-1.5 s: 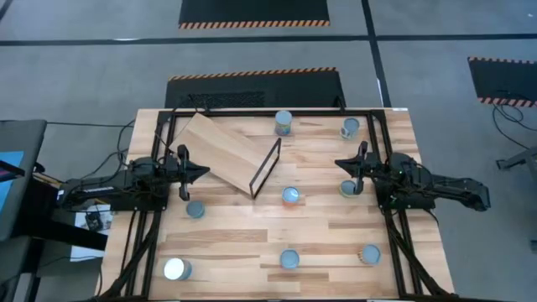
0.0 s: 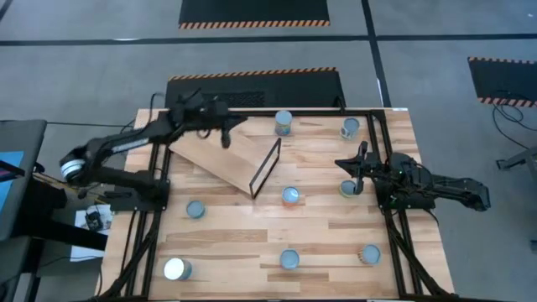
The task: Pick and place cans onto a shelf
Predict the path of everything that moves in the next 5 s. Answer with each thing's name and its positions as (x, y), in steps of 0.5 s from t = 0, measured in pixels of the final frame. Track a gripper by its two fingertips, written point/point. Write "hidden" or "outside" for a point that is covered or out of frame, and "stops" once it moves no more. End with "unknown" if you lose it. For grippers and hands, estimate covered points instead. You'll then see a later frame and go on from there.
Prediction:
teal and yellow can: (284, 122) (284, 122) (284, 122) (284, 122) (284, 122) (283, 122) (283, 122) (279, 123) (276, 116) (257, 112) (226, 115)
robot's left gripper: (248, 117)/(248, 117) (264, 111)/(264, 111) (271, 107)/(273, 110) (274, 108)/(277, 113) (275, 108)/(278, 113) (276, 113)/(279, 116) (277, 113)/(278, 116) (276, 112)/(277, 112) (276, 105)/(276, 105) (257, 101)/(257, 101) (216, 105)/(216, 105)

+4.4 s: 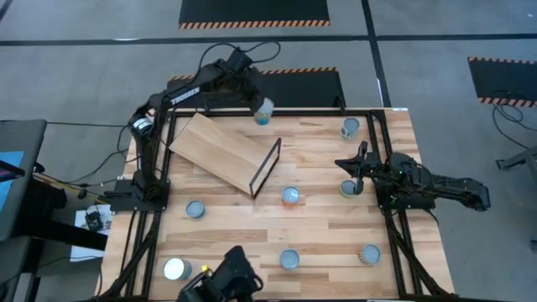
teal and yellow can: (263, 111) (231, 115) (215, 118) (212, 121) (210, 122) (213, 125) (213, 126) (213, 126) hidden hidden (213, 126)
robot's left gripper: (262, 99)/(262, 99) (224, 103)/(224, 103) (211, 107)/(211, 107) (207, 110)/(207, 110) (206, 111)/(206, 111) (204, 114)/(204, 114) (202, 111)/(203, 112) (202, 103)/(203, 105) (225, 124)/(225, 125) (235, 137)/(235, 137) (237, 133)/(237, 133)

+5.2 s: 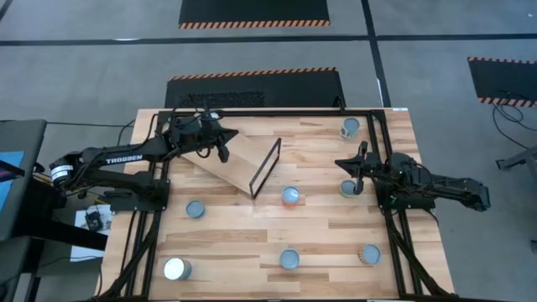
robot's left gripper: (238, 131)/(238, 131) (237, 122)/(237, 122) (243, 134)/(243, 134) (242, 143)/(242, 143) (238, 141)/(238, 141) (246, 145)/(247, 145) (231, 131)/(231, 132) (235, 133)/(235, 133) (245, 147)/(245, 148) (248, 152)/(248, 152) (248, 152)/(248, 152)

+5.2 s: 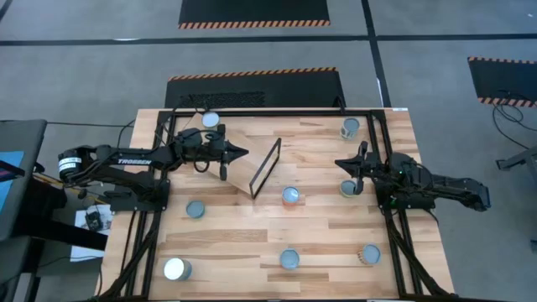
white-labelled can: (350, 128) (350, 128) (350, 128) (350, 128) (350, 128) (350, 128) (350, 128) (350, 128) (348, 127) (336, 117) (285, 107)
robot's left gripper: (248, 152)/(248, 152) (242, 151)/(242, 151) (239, 139)/(239, 139) (240, 139)/(240, 139) (240, 139)/(240, 139) (240, 138)/(240, 138) (240, 139)/(240, 139) (240, 139)/(240, 139) (240, 139)/(240, 139) (236, 134)/(236, 134) (221, 119)/(222, 119)
robot's right gripper: (335, 162)/(335, 162) (335, 161)/(335, 160) (341, 154)/(342, 153) (347, 125)/(347, 125) (342, 121)/(344, 120) (344, 120)/(351, 119) (344, 121)/(352, 120) (340, 124)/(349, 122) (340, 126)/(345, 124) (326, 112)/(327, 112) (282, 106)/(283, 105)

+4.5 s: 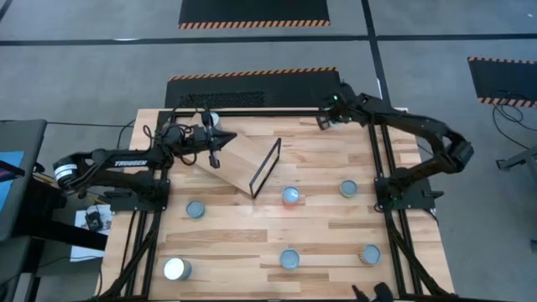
white-labelled can: (336, 117) (285, 107) (241, 123) (235, 129) (231, 132) stops
robot's left gripper: (236, 134)/(236, 134) (221, 119)/(222, 119) (214, 109)/(214, 109) stops
robot's right gripper: (326, 112)/(327, 112) (282, 106)/(283, 105) (238, 126)/(238, 125) (231, 135)/(231, 134) (230, 135)/(230, 133) (228, 135)/(228, 133) (227, 137)/(227, 135) (224, 138)/(225, 134) (222, 138)/(224, 130) (225, 135)/(226, 130) (242, 130)/(242, 129)

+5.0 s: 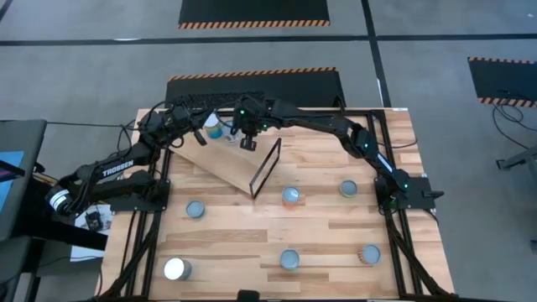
orange-red can: (290, 197) (290, 197) (290, 197) (290, 197) (290, 197) (290, 197) (290, 197) (287, 196) (273, 178) (247, 133) (242, 138)
robot's right gripper: (242, 130)/(242, 129) (238, 130)/(239, 129) (238, 132)/(238, 132) (241, 127)/(241, 127) (274, 145)/(274, 145) (296, 187)/(297, 184) (291, 208)/(292, 198) (290, 202)/(290, 201) (274, 187)/(274, 186) (244, 138)/(244, 138) (245, 144)/(245, 143)

